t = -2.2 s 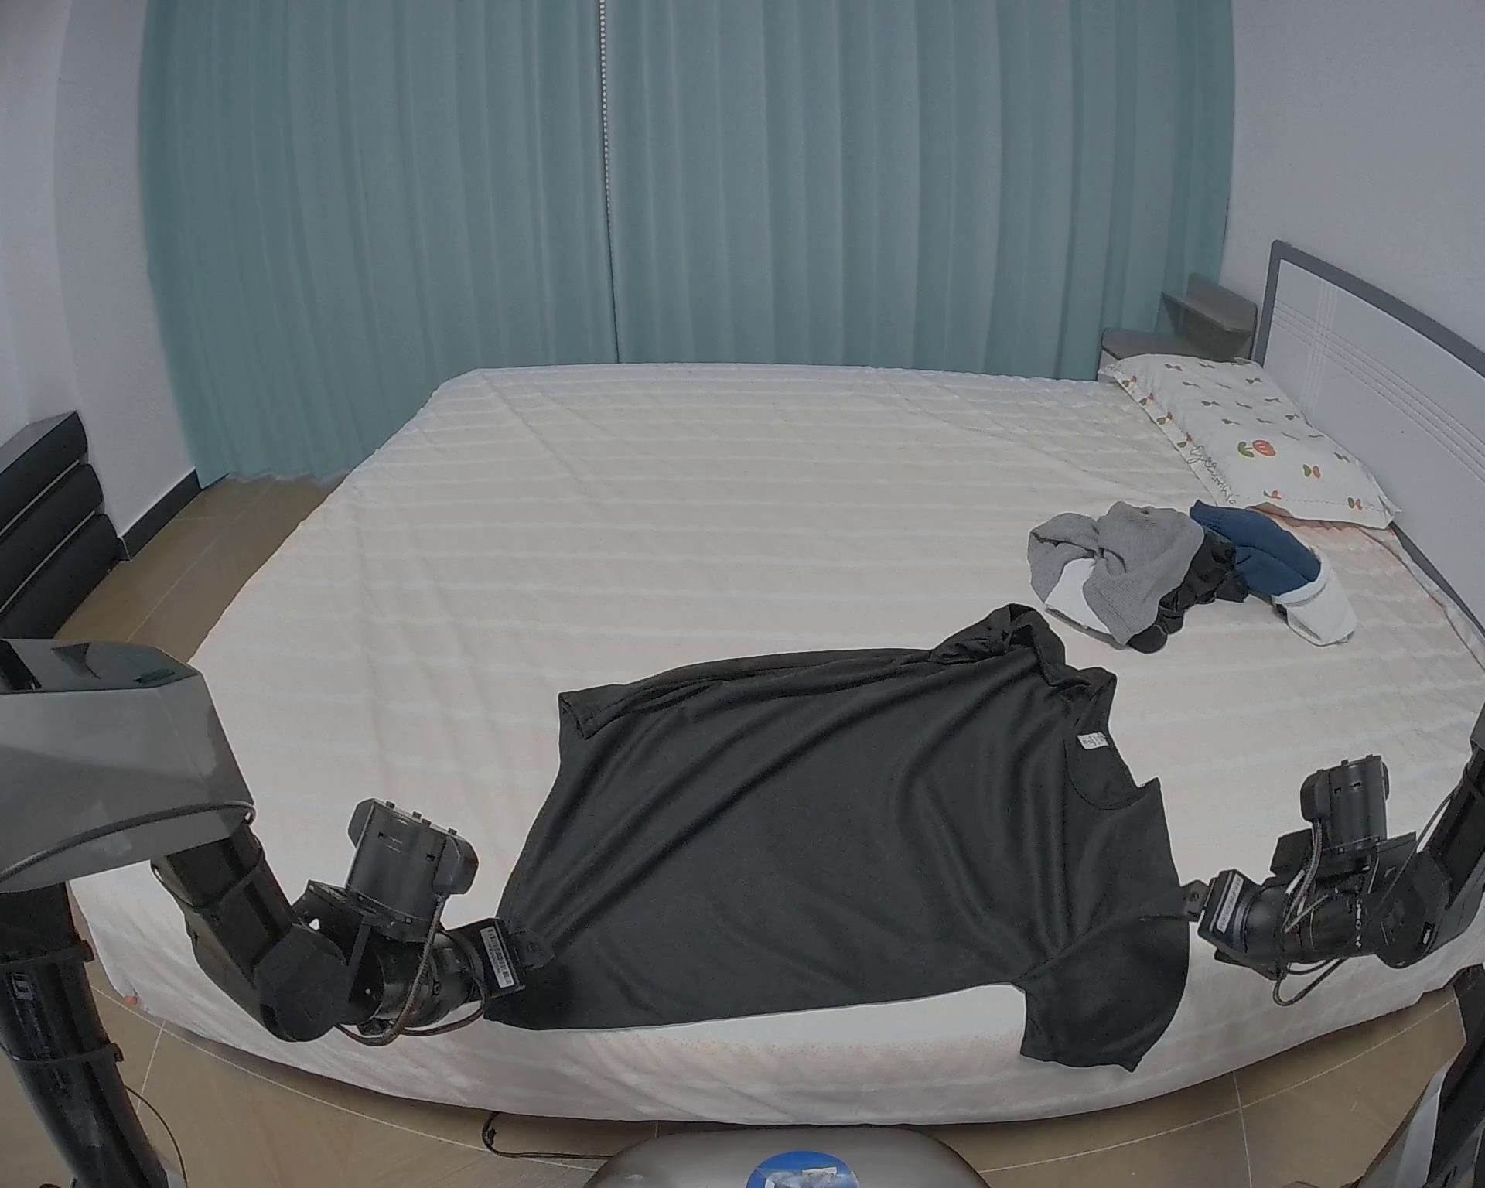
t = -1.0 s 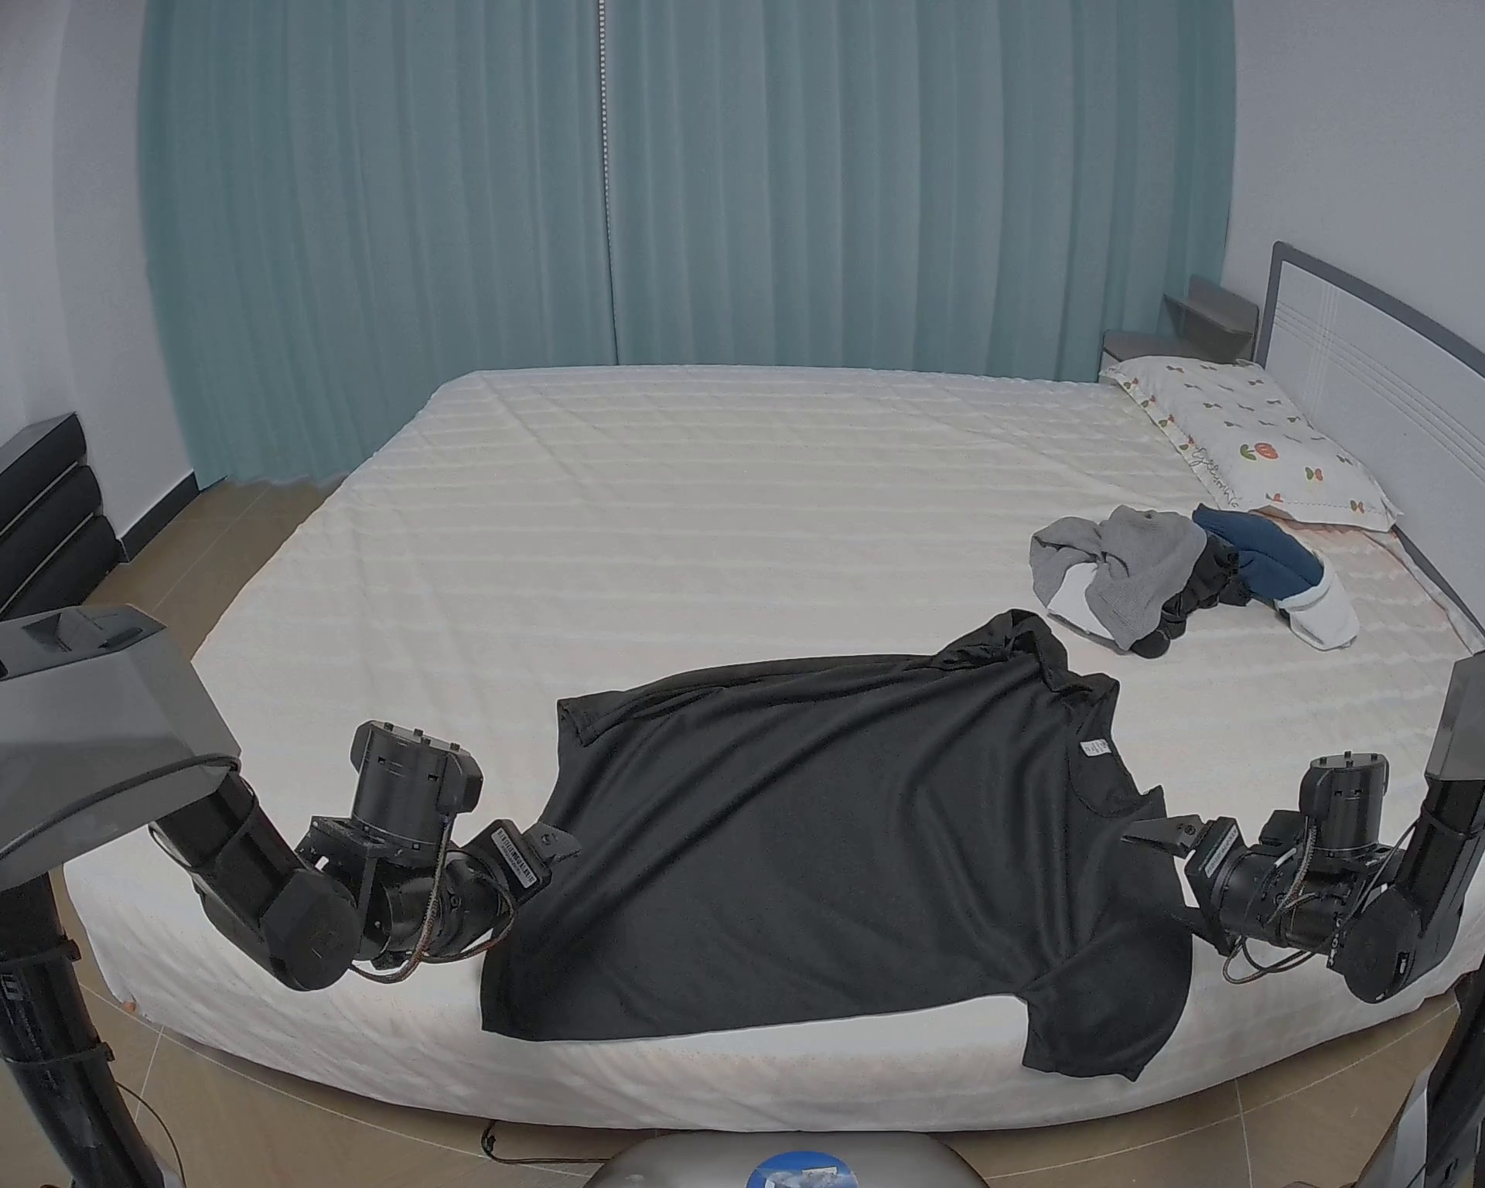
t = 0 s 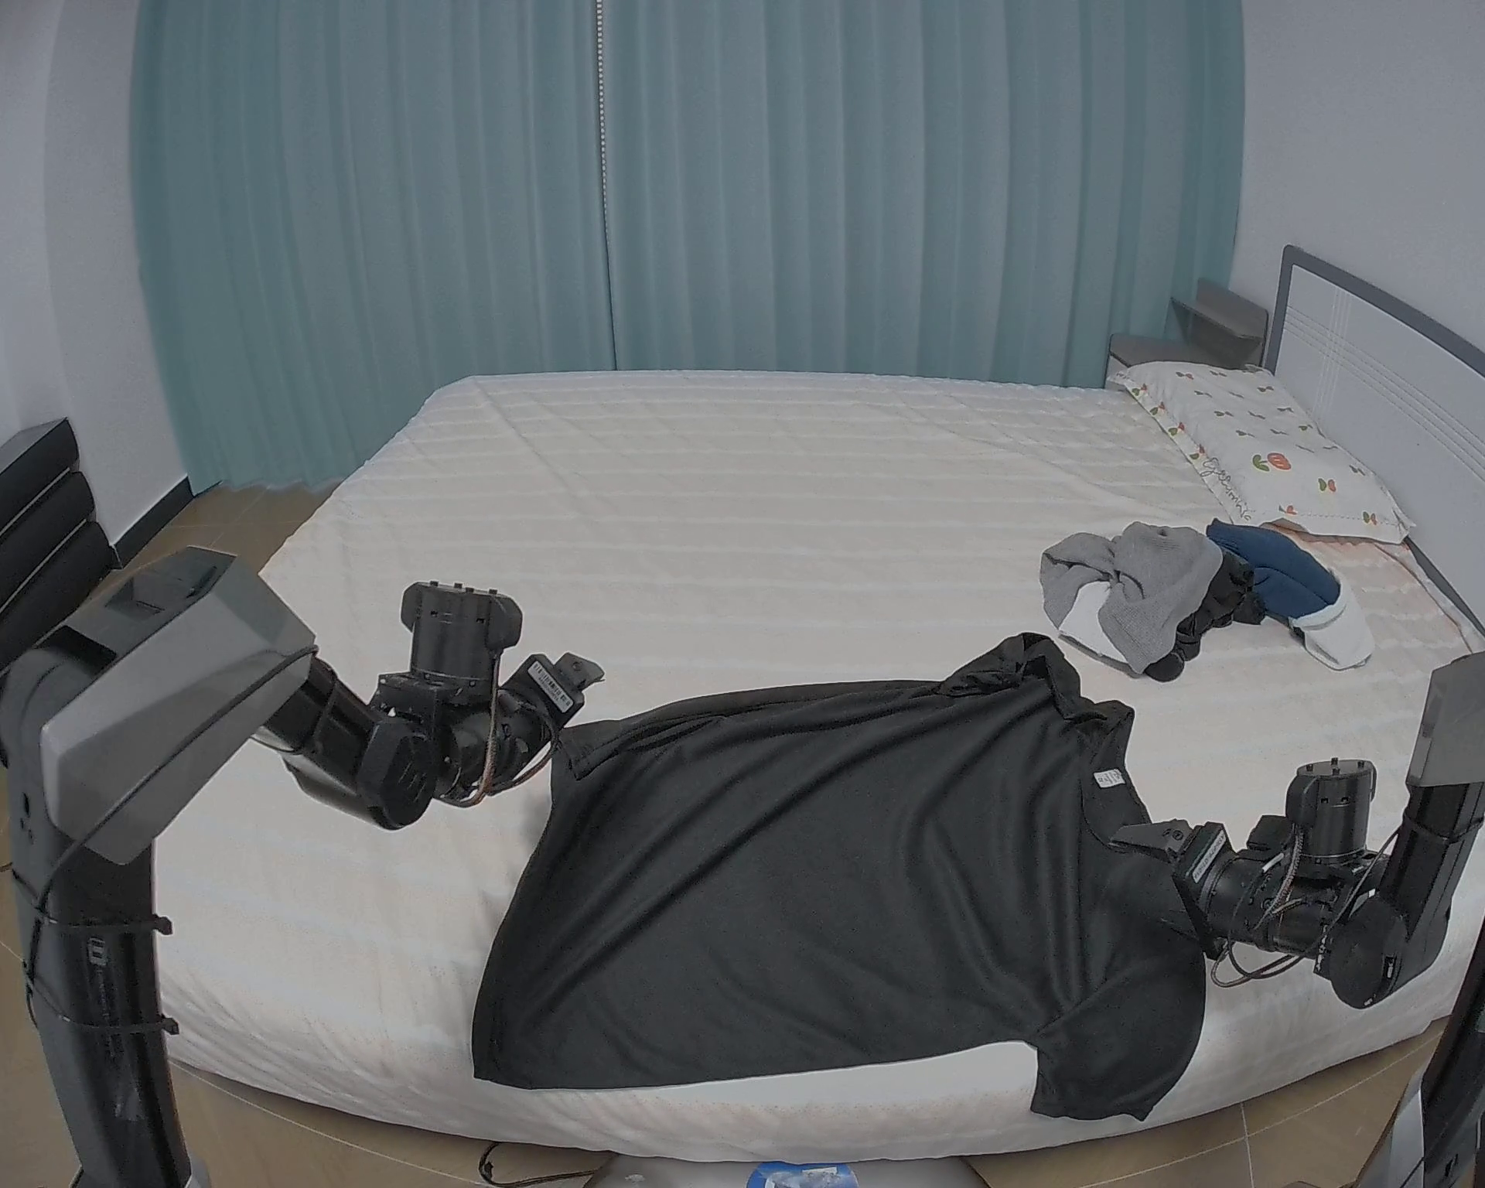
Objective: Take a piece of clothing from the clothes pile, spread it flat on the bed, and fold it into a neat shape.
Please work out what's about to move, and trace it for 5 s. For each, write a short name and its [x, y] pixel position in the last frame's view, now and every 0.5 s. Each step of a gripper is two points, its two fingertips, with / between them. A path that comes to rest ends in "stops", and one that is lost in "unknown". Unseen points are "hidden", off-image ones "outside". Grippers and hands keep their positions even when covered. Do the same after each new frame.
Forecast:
robot's left gripper: [526, 747]/[596, 674] [545, 747]/[613, 685] [551, 771]/[620, 711] [569, 724]/[573, 721] [532, 704]/[536, 701] [502, 724]/[555, 665] [525, 728]/[579, 651] [575, 751]/[635, 675] [583, 735]/[640, 662] [534, 685]/[582, 611] [515, 680]/[558, 606]
robot's right gripper: [1121, 828]/[1158, 902] [1104, 851]/[1143, 922] [1093, 868]/[1134, 937] stops

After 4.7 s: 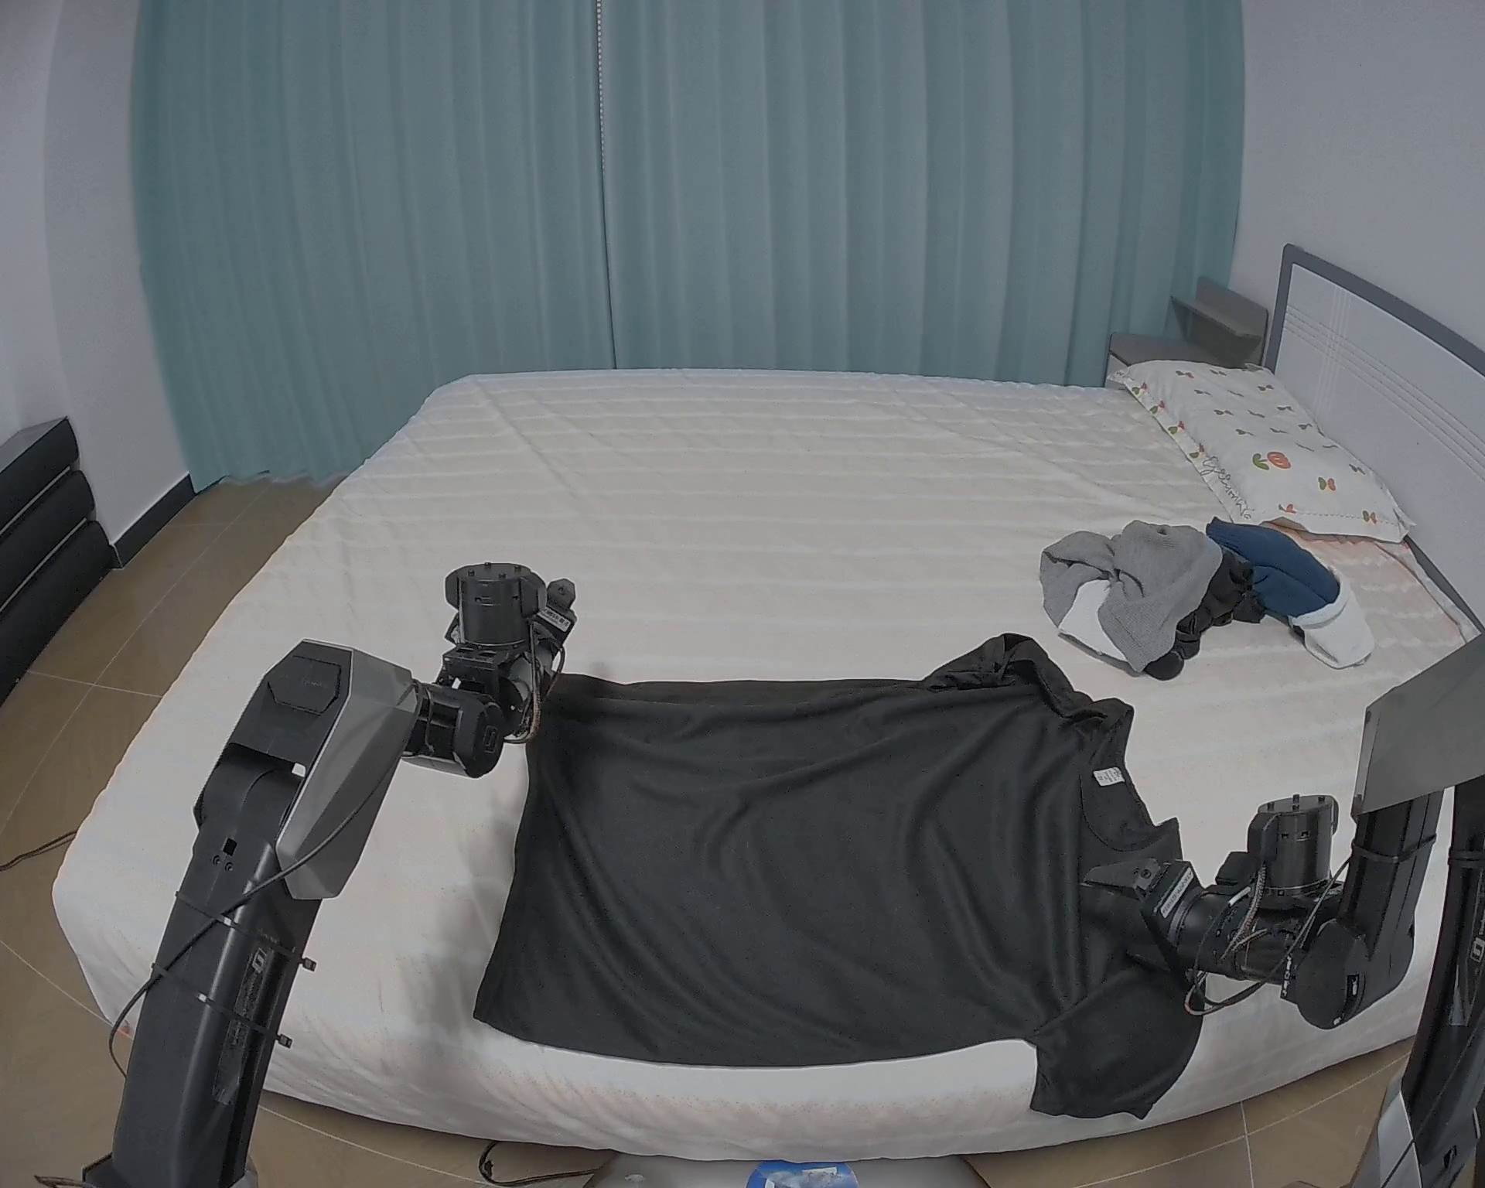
black T-shirt: [849, 870] [849, 870] [849, 870] [849, 855] [848, 827] [819, 816] [787, 816] [773, 819] stops
robot's left gripper: [525, 665]/[569, 591] [502, 706]/[547, 629] [480, 705]/[521, 617] [483, 708]/[529, 613] [496, 832]/[549, 742] [514, 858]/[565, 765] [490, 865]/[546, 777] [408, 916]/[470, 840] [400, 945]/[464, 875] [401, 956]/[465, 893] [420, 949]/[425, 945]
robot's right gripper: [1093, 868]/[1133, 938] [1098, 853]/[1137, 922] [1134, 795]/[1184, 854] [1164, 790]/[1203, 857] [1164, 814]/[1200, 881] [1159, 817]/[1193, 886] [1146, 820]/[1181, 889] [1125, 833]/[1161, 903] [1127, 835]/[1162, 905] [1128, 835]/[1163, 906] [1113, 866]/[1162, 920]

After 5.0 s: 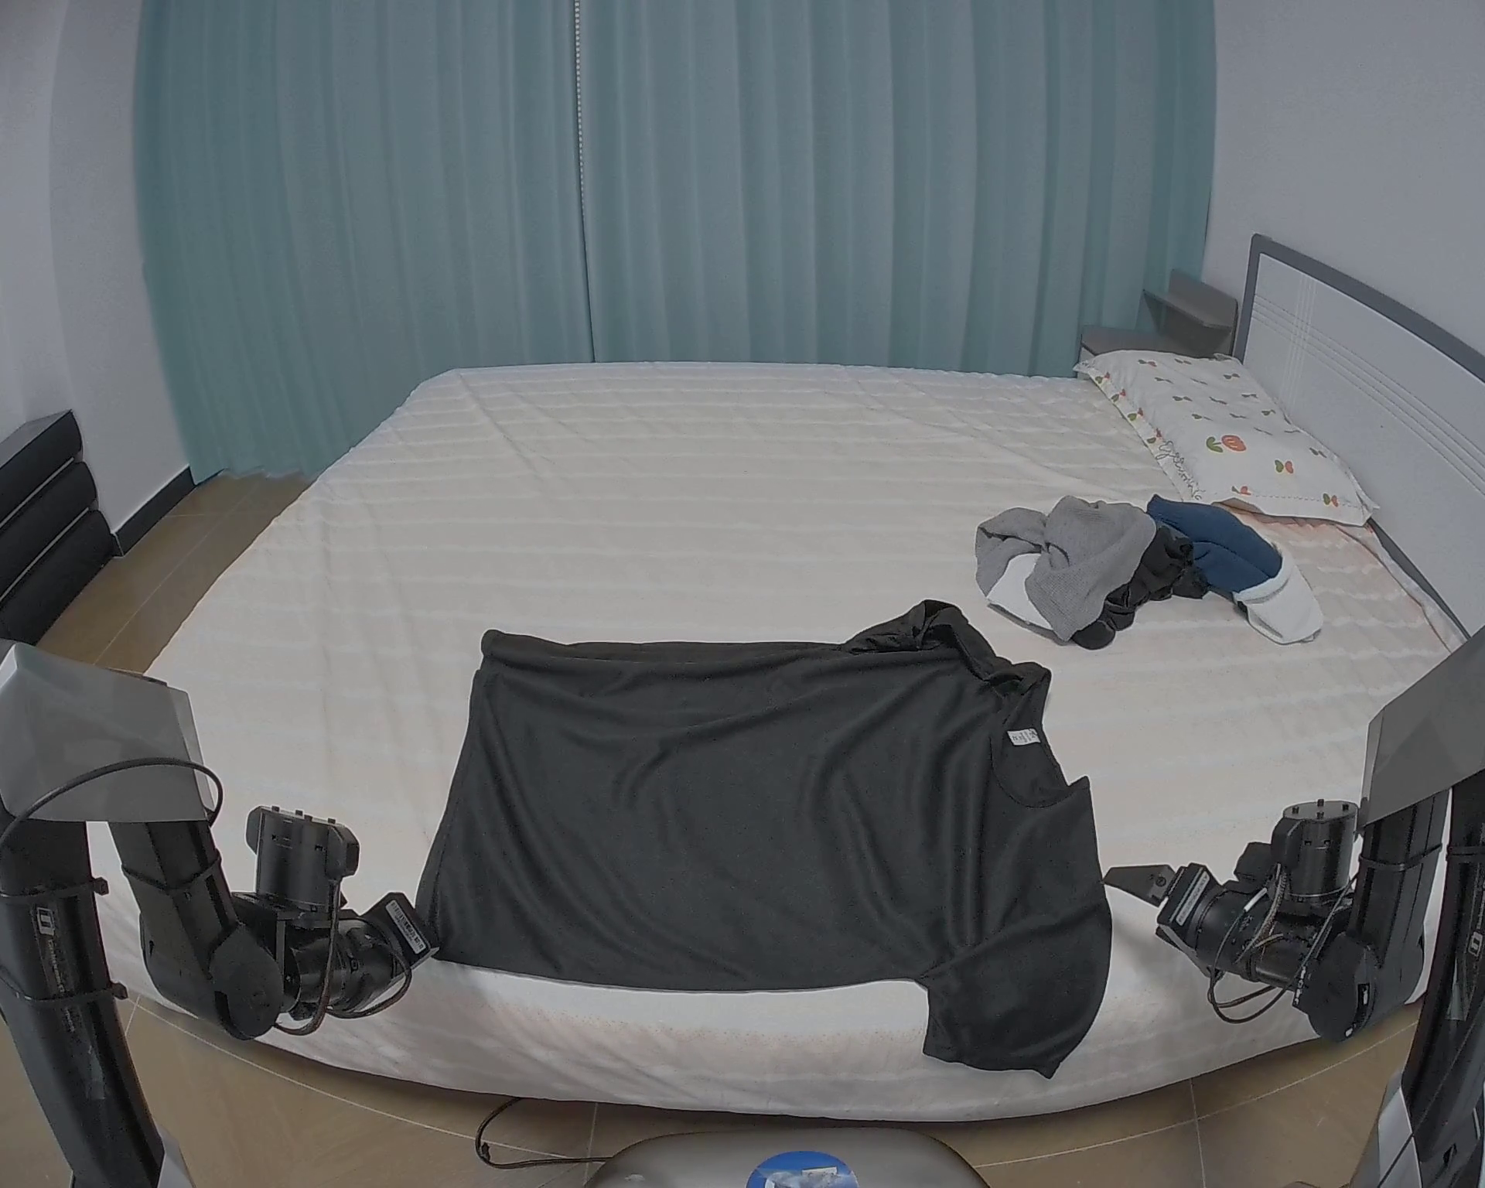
black T-shirt: [773, 819] [773, 819] [774, 820] [775, 822] [772, 825] [775, 829] [777, 831] [775, 830] [773, 834] [788, 864] [803, 893]
robot's left gripper: [420, 949]/[425, 945] [404, 954]/[408, 951] [402, 955]/[406, 952] [392, 963]/[396, 960] [380, 985]/[385, 983] [381, 992]/[385, 990] [370, 994]/[397, 983] [336, 971]/[419, 931] [329, 946]/[405, 895] [346, 946]/[417, 888] [371, 941]/[440, 880]
robot's right gripper: [1113, 866]/[1162, 920] [1074, 894]/[1134, 931] [1086, 943]/[1097, 946] [1111, 975]/[1115, 976] [1100, 996]/[1104, 997] [1128, 992]/[1132, 992] [1109, 980]/[1150, 986] [1089, 926]/[1166, 942] [1053, 886]/[1128, 908] [1021, 840]/[1096, 865] [978, 751]/[1059, 783]

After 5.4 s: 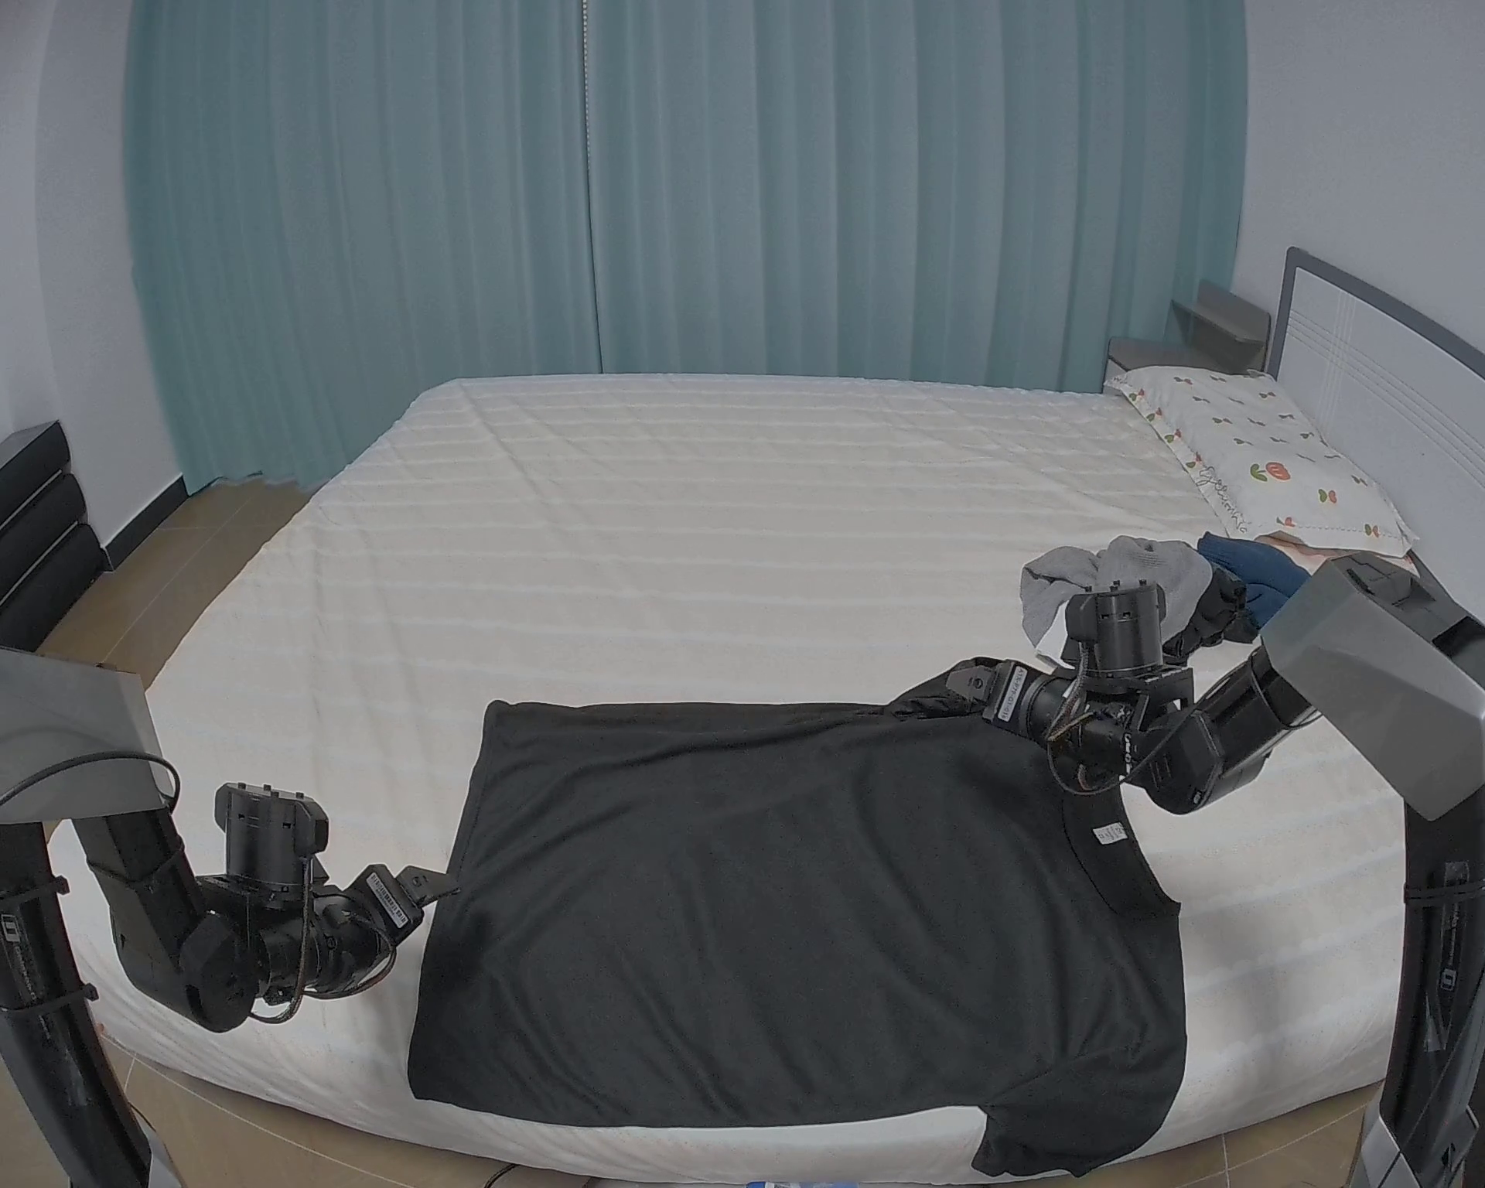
robot's left gripper: [386, 950]/[453, 887] [392, 963]/[459, 901] [394, 969]/[462, 907] stops
robot's right gripper: [958, 671]/[1040, 707] [928, 671]/[1008, 705] [991, 636]/[1062, 675] [1039, 610]/[1104, 655] [956, 611]/[1031, 653] [922, 639]/[998, 677] [937, 662]/[983, 685] [949, 629]/[953, 631] [924, 630]/[929, 633] [913, 602]/[986, 641] [976, 661]/[1053, 700]

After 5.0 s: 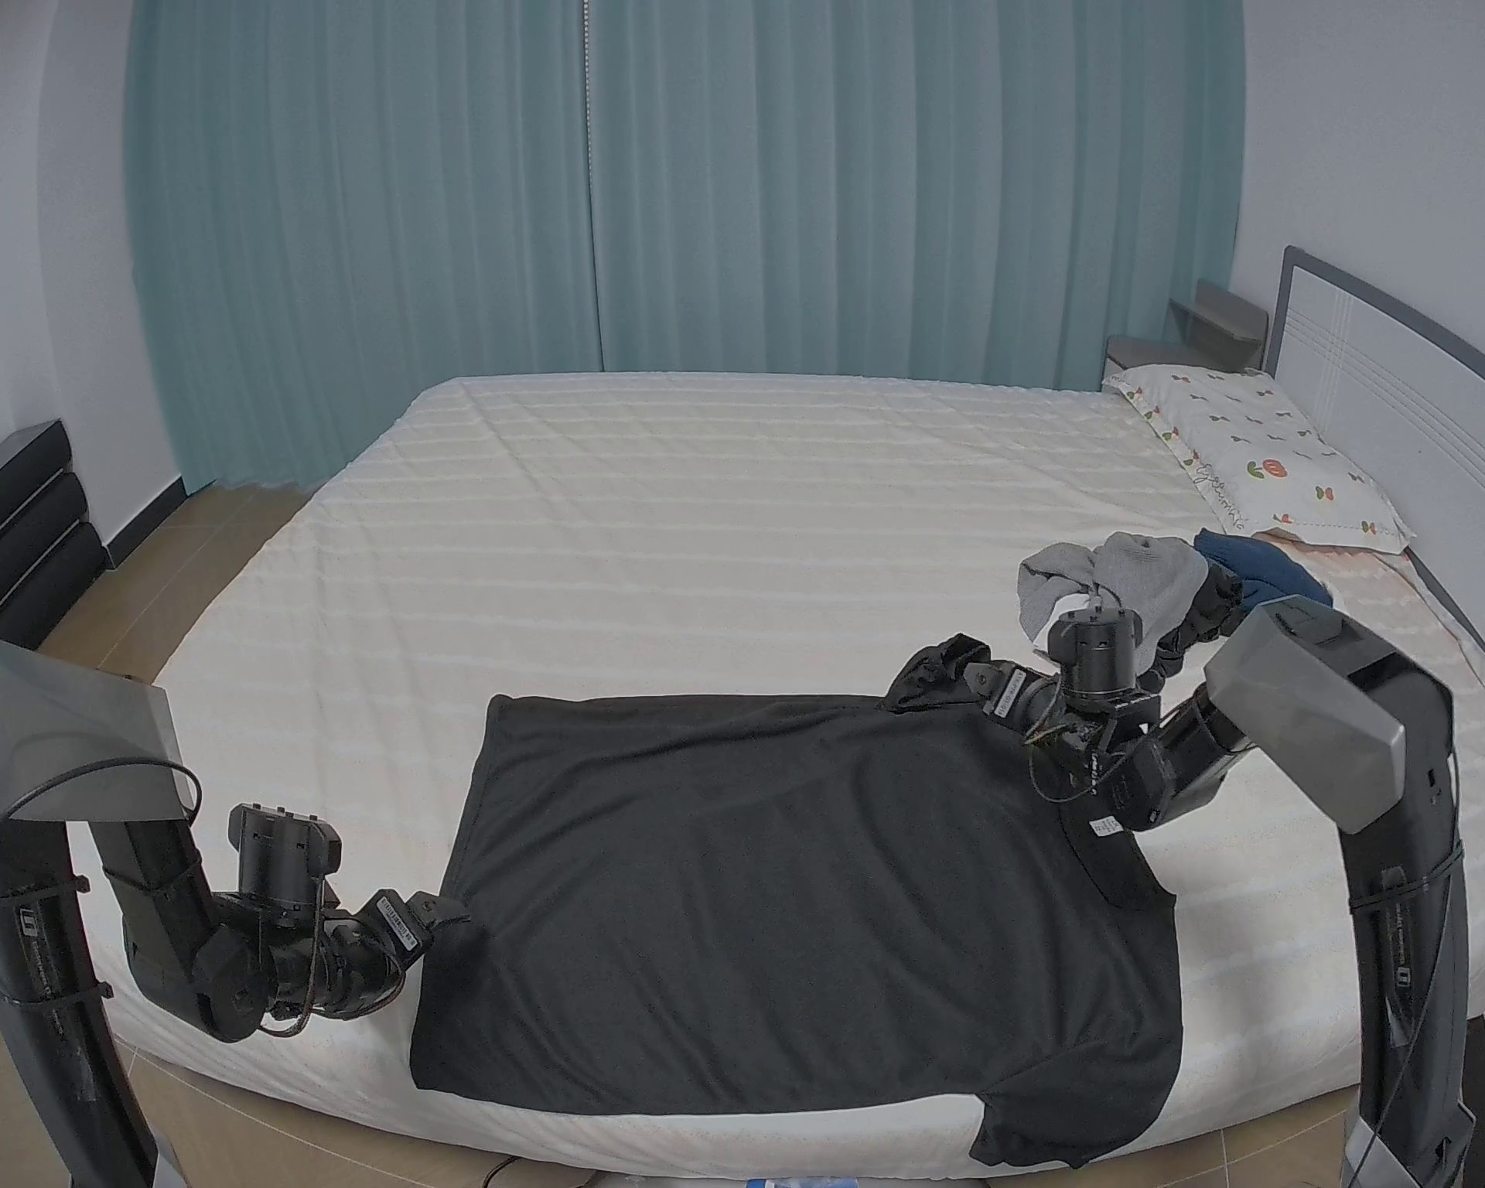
black T-shirt: [814, 903] [810, 868] [799, 850] [789, 833] stops
robot's left gripper: [398, 978]/[464, 915] [400, 989]/[468, 926] [418, 1004]/[487, 943] [420, 1012]/[492, 955] [387, 983]/[461, 958] [400, 971]/[474, 968] [407, 984]/[482, 985] [405, 996]/[481, 997] [418, 990]/[471, 990] [423, 1000]/[427, 999] [421, 985]/[425, 985]
robot's right gripper: [976, 661]/[1053, 700] [1045, 771]/[1120, 815] [1081, 827]/[1138, 885] [1083, 842]/[1138, 897] [1076, 862]/[1130, 915] [1072, 868]/[1126, 921] [1069, 874]/[1124, 926] [1067, 877]/[1122, 929] [1067, 878]/[1121, 930] [1068, 878]/[1123, 930] [1075, 877]/[1137, 921]

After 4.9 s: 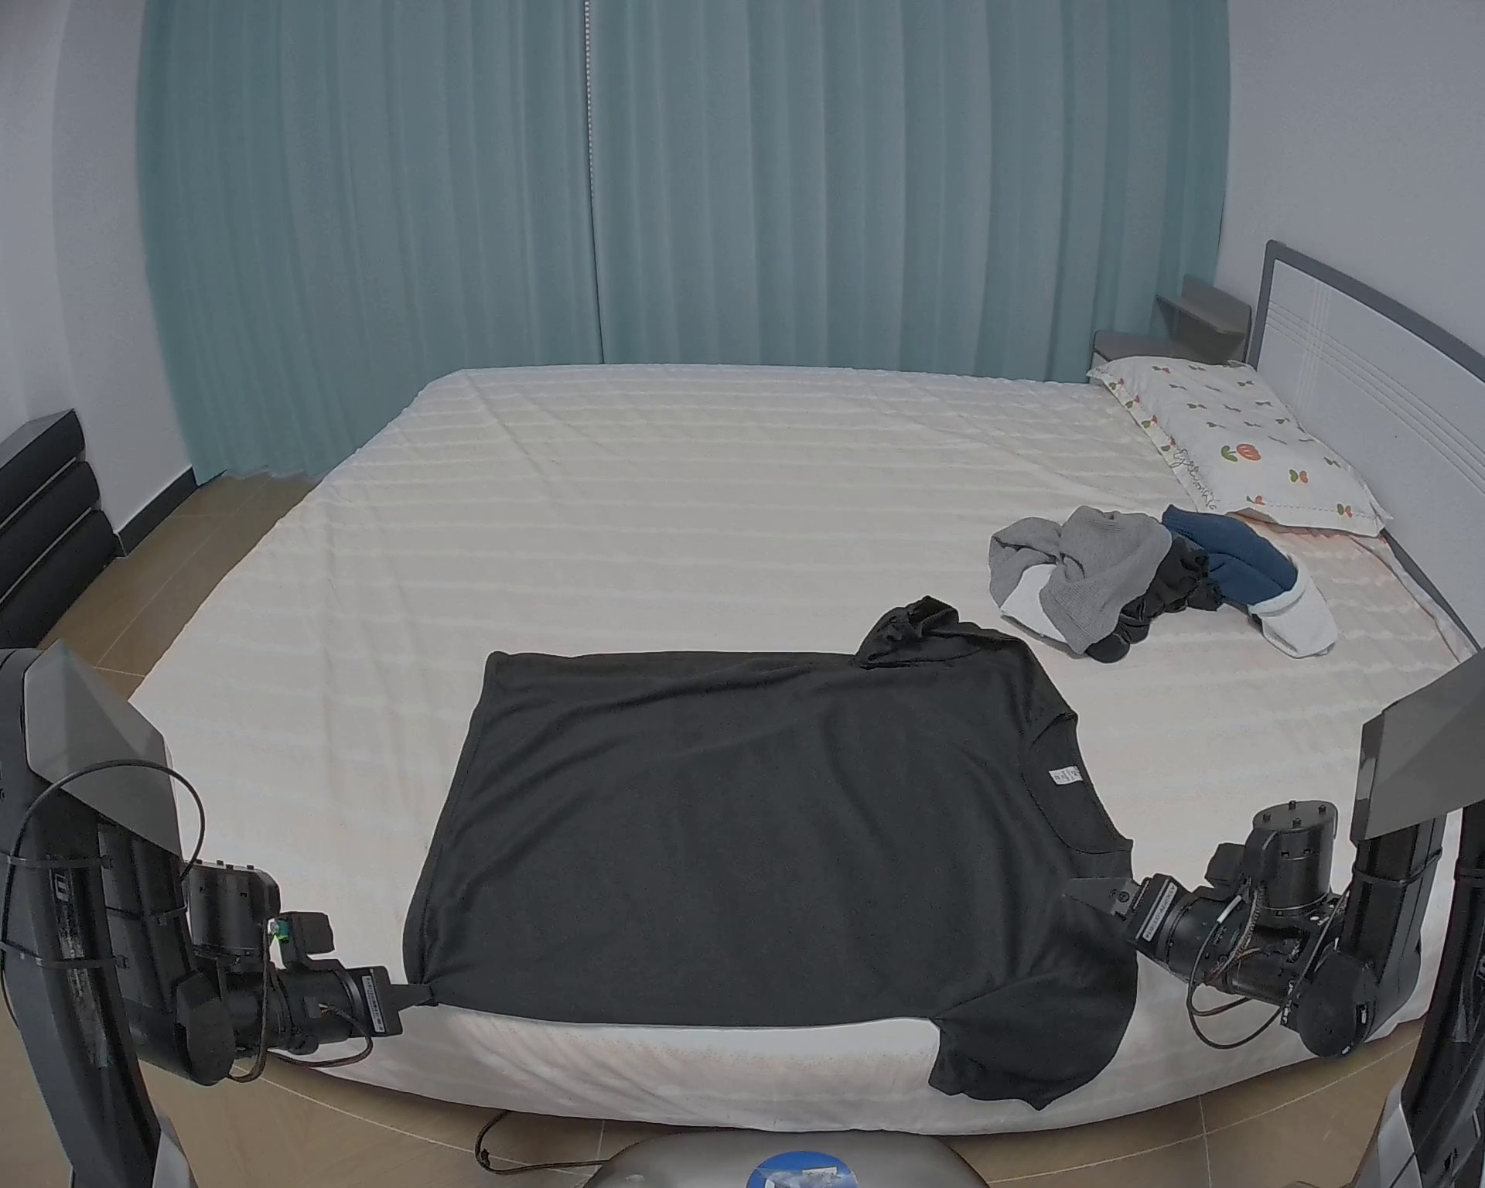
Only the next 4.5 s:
robot's right gripper: [1074, 877]/[1135, 922] [1082, 888]/[1147, 927] [1114, 883]/[1123, 889] [1112, 816]/[1116, 819] [1100, 825]/[1156, 863] [1087, 936]/[1143, 950] [1060, 953]/[1119, 963] [1059, 955]/[1112, 963] [1122, 969]/[1126, 969] [1142, 994]/[1145, 995]

